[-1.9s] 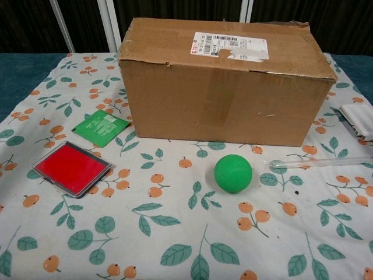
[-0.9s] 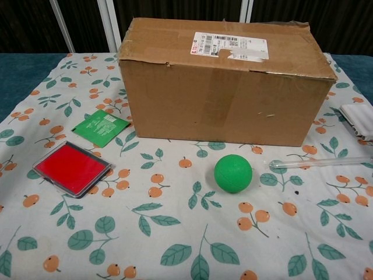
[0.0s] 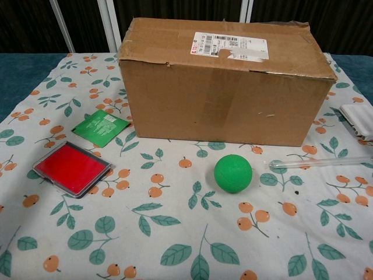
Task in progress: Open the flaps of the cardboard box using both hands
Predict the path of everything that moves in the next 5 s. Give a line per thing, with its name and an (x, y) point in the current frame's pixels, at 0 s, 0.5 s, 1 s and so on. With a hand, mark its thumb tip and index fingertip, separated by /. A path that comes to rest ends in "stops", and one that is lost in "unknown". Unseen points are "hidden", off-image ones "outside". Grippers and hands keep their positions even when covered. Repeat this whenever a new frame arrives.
brown cardboard box: (225, 82) (225, 82) (225, 82) (225, 82) (225, 80) (225, 74) (227, 70) (226, 70) (224, 91) (223, 97) (223, 97)
left robot hand: outside outside outside outside (155, 20)/(147, 22) (150, 5)/(142, 7) outside outside outside outside outside

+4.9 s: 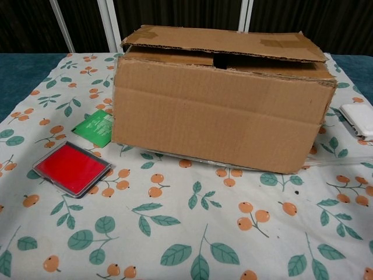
brown cardboard box: (223, 97) (223, 97) (223, 97) (223, 97) (223, 88) (223, 86) (223, 87) (223, 96) stops
right robot hand: outside (339, 60)/(318, 68) (336, 60)/(316, 71) (326, 56)/(305, 65) (316, 7)/(302, 9) outside outside outside outside outside outside

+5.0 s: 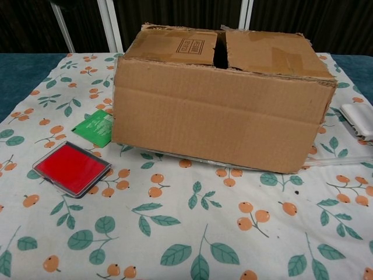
brown cardboard box: (223, 97) (223, 97) (223, 97) (220, 98) (219, 98) (218, 96) (217, 96) (215, 95) (212, 94) (204, 94) (212, 97)
left robot hand: (59, 3)/(71, 7) (163, 12)/(178, 16) (186, 32)/(197, 46) (194, 40)/(203, 54) (203, 37)/(211, 54) (199, 17)/(207, 31) outside outside outside outside outside

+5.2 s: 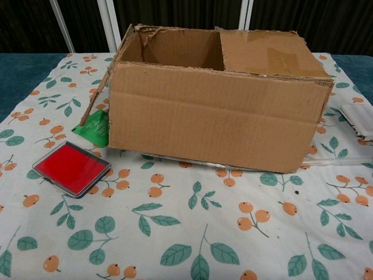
brown cardboard box: (215, 98) (215, 98) (215, 98) (215, 98) (215, 98) (215, 98) (215, 97) (217, 95) (248, 86) (256, 86) (257, 86)
clear test tube: (322, 163) (322, 163) (322, 163) (322, 163) (322, 163) (322, 163) (322, 163) (322, 163) (321, 162) (317, 157) (315, 155)
right robot hand: outside outside (284, 3)/(274, 12) (220, 23)/(204, 35) (221, 38)/(210, 56) (246, 38)/(227, 58) (255, 28)/(237, 40) (266, 5)/(251, 15) outside outside outside

